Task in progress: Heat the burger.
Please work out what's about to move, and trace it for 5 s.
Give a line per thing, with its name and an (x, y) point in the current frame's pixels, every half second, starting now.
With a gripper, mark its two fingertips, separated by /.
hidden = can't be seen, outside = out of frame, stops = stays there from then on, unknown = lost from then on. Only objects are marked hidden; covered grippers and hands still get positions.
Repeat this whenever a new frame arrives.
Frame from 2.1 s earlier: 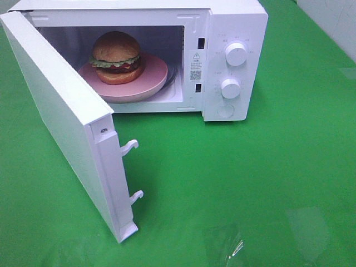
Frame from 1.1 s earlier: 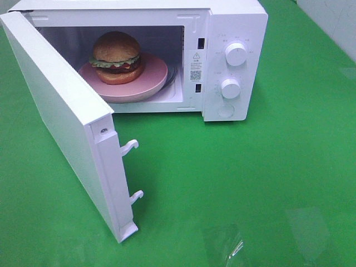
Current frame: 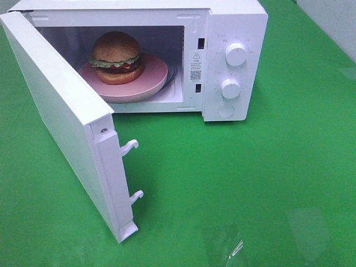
white microwave door: (67, 118) (67, 118) (67, 118) (67, 118) (67, 118) (67, 118) (67, 118) (67, 118) (84, 105) (101, 93) (112, 83)

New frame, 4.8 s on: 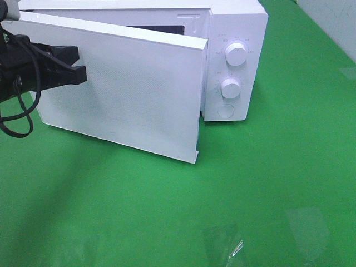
white microwave door: (111, 85) (113, 81) (115, 76) (116, 72) stops
left gripper: (76, 53)/(78, 56) (99, 52)/(101, 55) (122, 52)/(125, 55) (146, 51)/(149, 54) (170, 46)/(172, 48) (180, 64)/(184, 67) (183, 99)/(186, 103) (117, 103)/(121, 107) outside outside outside

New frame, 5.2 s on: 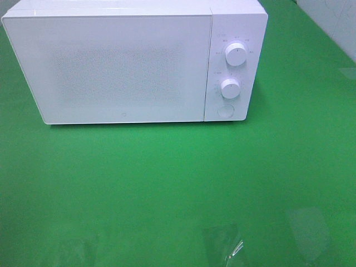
right gripper: outside outside outside outside outside outside outside outside (306, 68)/(309, 65) (281, 83)/(285, 81) (244, 98)/(248, 97)

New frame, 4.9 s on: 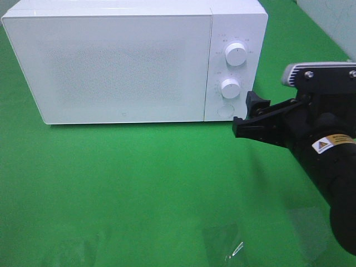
right gripper: (248, 98)/(252, 96) (226, 100)/(230, 99) (230, 98)/(235, 97) (216, 92)/(244, 91) (212, 88)/(247, 88) (210, 87)/(246, 87) (215, 86)/(244, 86) (221, 86)/(239, 88) (226, 83)/(234, 94) (230, 80)/(229, 98) (230, 80)/(229, 98)

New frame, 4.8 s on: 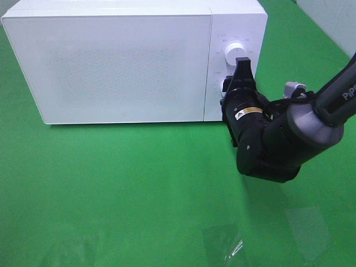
right gripper: (230, 80)/(229, 98) (230, 80)/(229, 98) (229, 78)/(229, 104) (214, 76)/(225, 104) (214, 82)/(227, 95) (220, 90)/(232, 83) (255, 127)/(270, 101) outside outside outside outside

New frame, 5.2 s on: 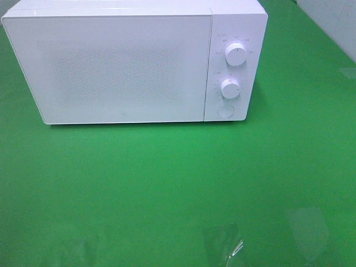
right gripper: outside outside outside outside (331, 50)/(334, 45) (304, 51)/(308, 45) (268, 72)/(272, 68) (240, 89)/(244, 87) (246, 91)/(248, 93) (249, 97)/(250, 103) (245, 120)/(246, 126)

